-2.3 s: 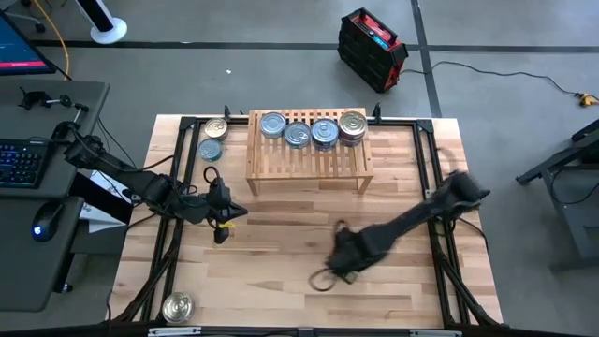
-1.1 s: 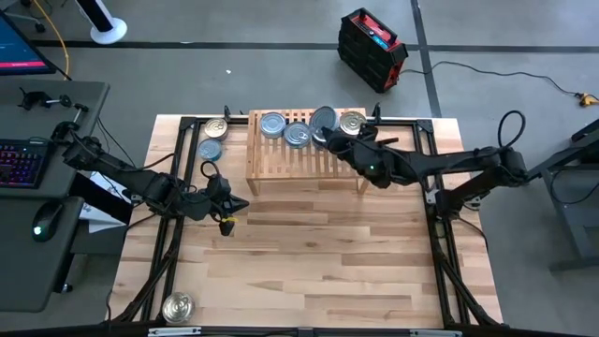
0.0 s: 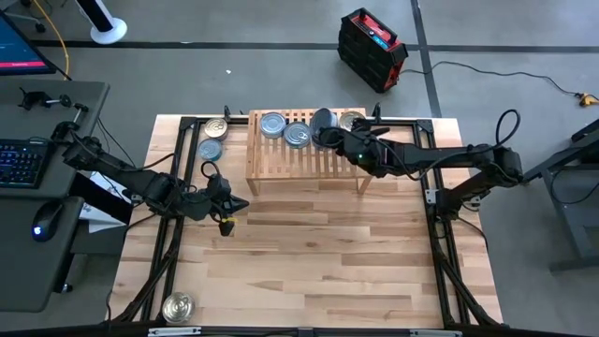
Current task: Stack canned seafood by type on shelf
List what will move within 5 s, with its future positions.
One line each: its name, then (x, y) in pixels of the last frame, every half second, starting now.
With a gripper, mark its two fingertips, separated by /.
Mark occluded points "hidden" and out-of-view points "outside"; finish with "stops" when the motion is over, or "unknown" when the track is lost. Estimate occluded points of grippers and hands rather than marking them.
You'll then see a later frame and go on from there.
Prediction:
robot's left gripper: (249, 203)/(249, 203) (249, 203)/(249, 203) (249, 203)/(249, 203) (249, 203)/(249, 203) (249, 203)/(249, 203) (249, 203)/(249, 203) (249, 203)/(249, 203) (264, 148)/(264, 148) (284, 109)/(284, 109) (280, 102)/(280, 102) (277, 113)/(277, 113)
robot's right gripper: (322, 130)/(327, 132) (322, 129)/(327, 132) (322, 129)/(327, 133) (321, 130)/(326, 135) (316, 133)/(325, 140) (321, 130)/(331, 136) (324, 130)/(335, 136) (318, 145)/(330, 144) (348, 192)/(357, 190) (357, 197)/(357, 197) (357, 197)/(357, 197)

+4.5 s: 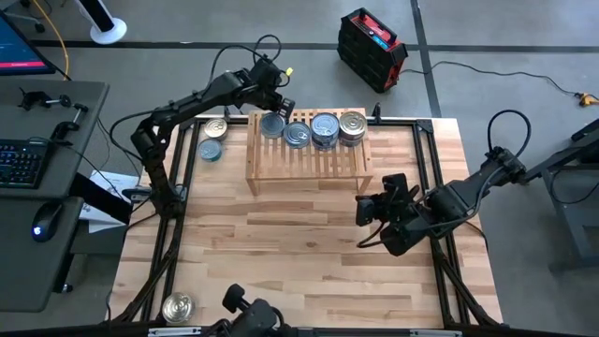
blue-lidded can: (271, 125) (270, 130) (268, 134) (265, 138) (265, 139) (269, 140) (271, 140) stops
robot's left gripper: (280, 102)/(280, 102) (277, 113)/(277, 113) (275, 124)/(275, 124) (237, 126)/(237, 126) (247, 137)/(247, 137) (253, 137)/(253, 137) (225, 131)/(225, 131) (214, 152)/(214, 152) (210, 155)/(210, 155) (210, 157)/(210, 157) (212, 163)/(212, 163)
robot's right gripper: (357, 197)/(357, 197) (357, 197)/(357, 197) (358, 196)/(358, 196) (359, 195)/(359, 195) (359, 195)/(359, 195) (359, 196)/(359, 196) (359, 198)/(359, 198) (357, 190)/(357, 190) (350, 190)/(350, 190) (346, 194)/(346, 194) (343, 194)/(343, 194)

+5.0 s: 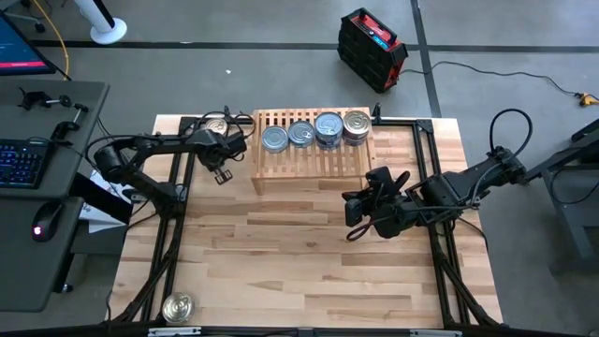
teal can: hidden hidden hidden (216, 203) hidden hidden hidden hidden (290, 252) stops
robot's left gripper: (212, 163)/(212, 163) (224, 168)/(224, 168) (222, 188)/(222, 188) (221, 210)/(221, 210) (233, 228)/(233, 228) (211, 202)/(211, 202) (231, 216)/(231, 216) (269, 246)/(269, 246) (289, 250)/(289, 250) (279, 252)/(279, 252) (279, 251)/(279, 251)
robot's right gripper: (343, 194)/(343, 194) (343, 194)/(343, 194) (343, 195)/(343, 195) (343, 197)/(343, 197) (343, 203)/(343, 203) (342, 202)/(342, 202) (341, 207)/(341, 207) (355, 233)/(355, 233) (338, 264)/(338, 264) (324, 252)/(324, 252) (304, 255)/(304, 255)

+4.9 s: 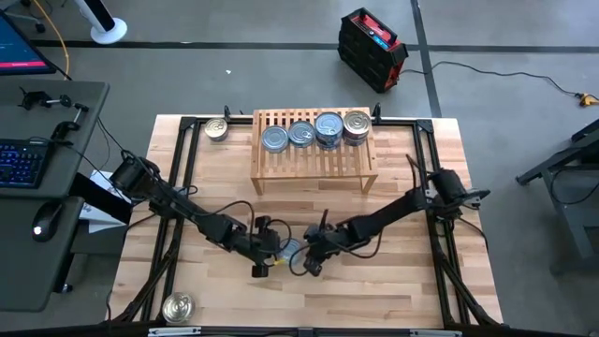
teal can: (290, 252) (285, 255) (280, 258) (273, 265) (271, 267) (271, 265) hidden hidden hidden hidden (296, 134)
robot's left gripper: (279, 250)/(279, 250) (277, 251)/(277, 251) (276, 251)/(276, 251) (254, 239)/(254, 239) (235, 255)/(235, 255) (236, 251)/(236, 251) (238, 246)/(238, 246) (237, 242)/(237, 242) (232, 198)/(232, 198) (234, 198)/(234, 198) (237, 202)/(237, 202)
robot's right gripper: (307, 256)/(307, 256) (293, 259)/(293, 259) (283, 253)/(283, 253) (275, 257)/(275, 257) (277, 272)/(269, 259) (281, 265)/(268, 250) (278, 265)/(269, 255) (283, 263)/(278, 257) (283, 185)/(283, 176) (295, 135)/(296, 127) (297, 139)/(298, 131)

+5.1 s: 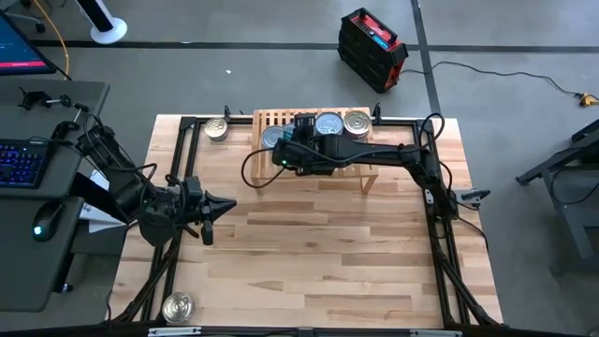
silver can: (178, 307) (178, 307) (178, 307) (178, 307) (178, 307) (178, 307) (178, 307) (178, 307) (178, 309) (213, 294) (247, 277)
robot's left gripper: (237, 202)/(237, 202) (237, 202)/(237, 202) (236, 202)/(236, 202) (237, 201)/(237, 201) (242, 201)/(242, 201) (242, 198)/(242, 198) (241, 256)/(241, 256) (186, 300)/(186, 300) (181, 305)/(181, 305) (188, 304)/(188, 304) (265, 268)/(265, 268)
robot's right gripper: (298, 139)/(298, 131) (299, 137)/(300, 128) (299, 142)/(301, 123) (287, 179)/(290, 156) (330, 244)/(325, 222) (341, 278)/(348, 260) (306, 257)/(310, 243) (320, 246)/(320, 245) (323, 247)/(323, 247) (324, 248)/(324, 248) (336, 247)/(336, 247)

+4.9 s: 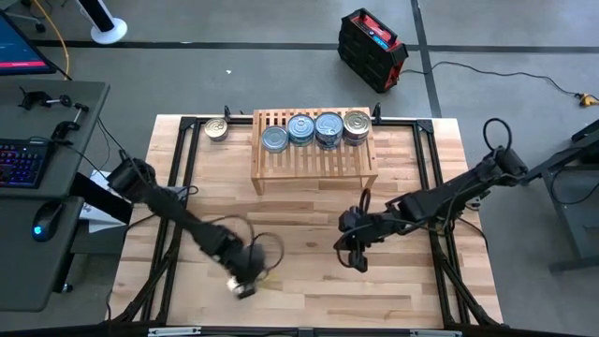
silver can: (241, 282) (274, 259) (287, 250) (287, 250) (285, 251) (284, 252) stops
robot's left gripper: (245, 278)/(245, 278) (290, 248)/(290, 248) (276, 243)/(276, 243) (277, 249)/(277, 249) (277, 249)/(277, 249) (279, 248)/(279, 248) (271, 238)/(271, 238) (268, 257)/(268, 257) stops
robot's right gripper: (334, 248)/(334, 248) (337, 248)/(337, 248) (316, 260)/(316, 260) (302, 254)/(302, 254) (293, 263)/(293, 263) (284, 259)/(284, 259) (297, 271)/(297, 271) (302, 262)/(302, 262) (298, 256)/(298, 256) stops

